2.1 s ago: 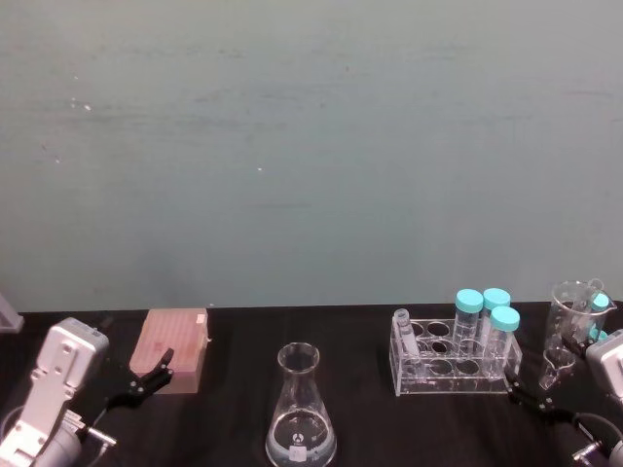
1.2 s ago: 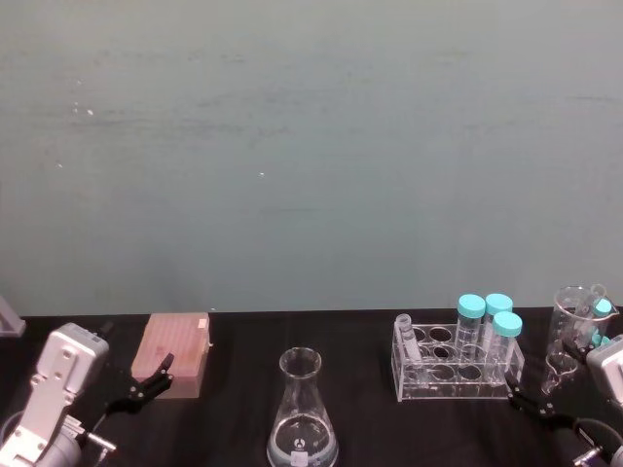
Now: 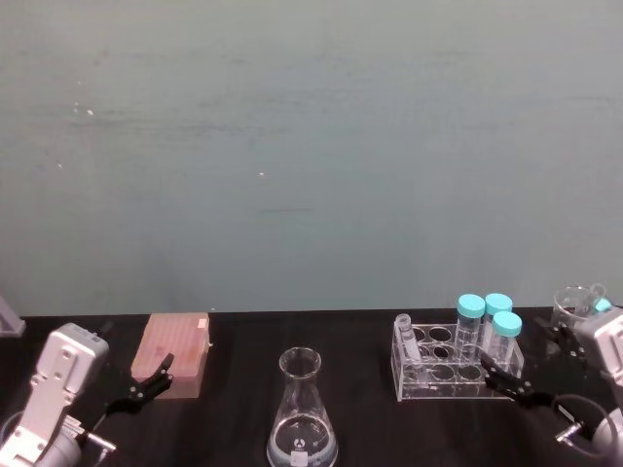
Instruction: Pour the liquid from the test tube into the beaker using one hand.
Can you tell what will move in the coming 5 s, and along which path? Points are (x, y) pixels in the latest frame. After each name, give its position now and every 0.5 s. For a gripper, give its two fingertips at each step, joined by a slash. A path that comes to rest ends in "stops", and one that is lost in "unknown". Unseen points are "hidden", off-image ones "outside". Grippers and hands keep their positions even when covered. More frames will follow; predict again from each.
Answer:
right gripper: (482, 355)/(537, 320) (450, 345)/(499, 302) (427, 340)/(471, 299) (407, 338)/(448, 299) (393, 338)/(431, 301) (382, 337)/(418, 300) (378, 338)/(414, 298) (381, 341)/(417, 302) (380, 341)/(417, 302) (383, 338)/(416, 305) (390, 334)/(415, 311)

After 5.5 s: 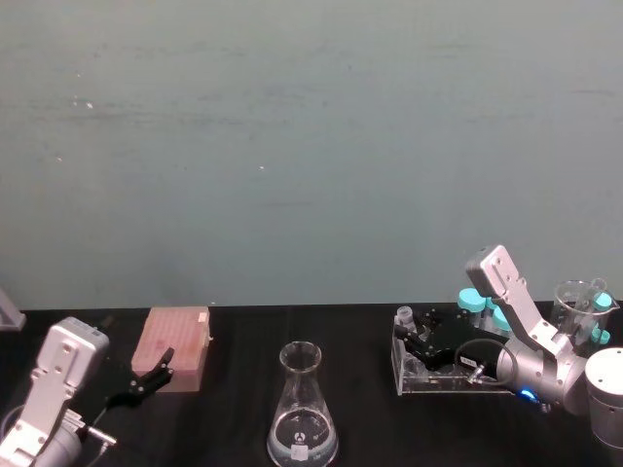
clear uncapped test tube: (414, 344) (415, 343) (415, 339) (414, 323) (412, 307) (406, 295) (395, 290) (370, 297) (352, 305) (341, 312) (335, 315)
right gripper: (396, 330)/(415, 316) (398, 329)/(416, 316) (399, 325)/(416, 313) (397, 309)/(415, 298) (395, 293)/(413, 283) (389, 282)/(407, 272) (377, 280)/(394, 268) (346, 289)/(361, 273) (327, 300)/(336, 281) (317, 316)/(317, 295) (312, 324)/(308, 302)

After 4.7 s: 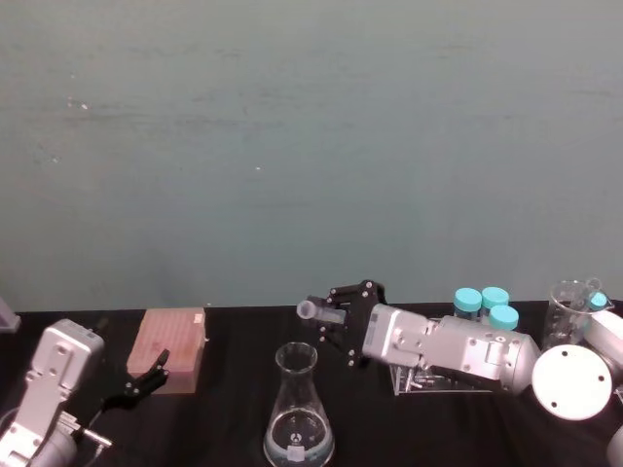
clear uncapped test tube: (336, 315) (336, 314) (339, 315) (338, 314) (336, 313) (334, 314) (333, 314) (333, 312) (334, 309) (334, 304) (334, 297)
right gripper: (312, 322)/(310, 301) (314, 325)/(310, 302) (318, 329)/(313, 307) (318, 329)/(312, 308) (317, 330)/(310, 309) (317, 334)/(310, 313) (318, 336)/(309, 315) (320, 334)/(309, 315) (322, 331)/(309, 314) (322, 328)/(309, 310) (322, 321)/(309, 302)

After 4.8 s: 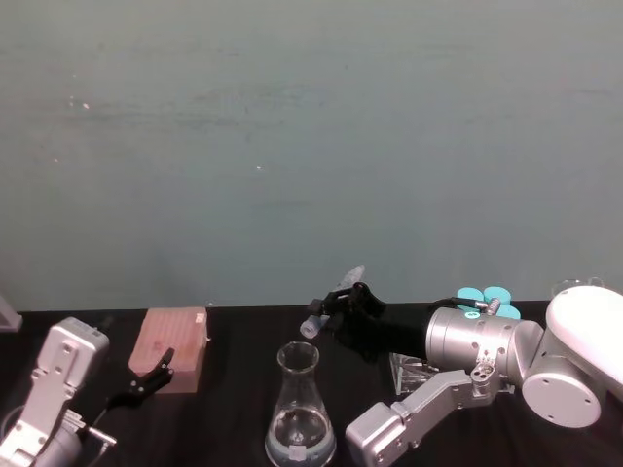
clear uncapped test tube: (333, 301) (337, 292) (377, 267) (404, 263) (413, 289) (414, 308) (413, 319) (414, 325) (413, 328) (410, 341) (410, 343)
right gripper: (321, 326)/(308, 307) (323, 314)/(311, 294) (361, 268)/(368, 254) (387, 249)/(406, 239) (397, 271)/(416, 264) (398, 291)/(416, 283) (397, 302)/(414, 294) (397, 307)/(415, 300) (396, 308)/(414, 299) (388, 313)/(411, 293) (382, 319)/(414, 289)

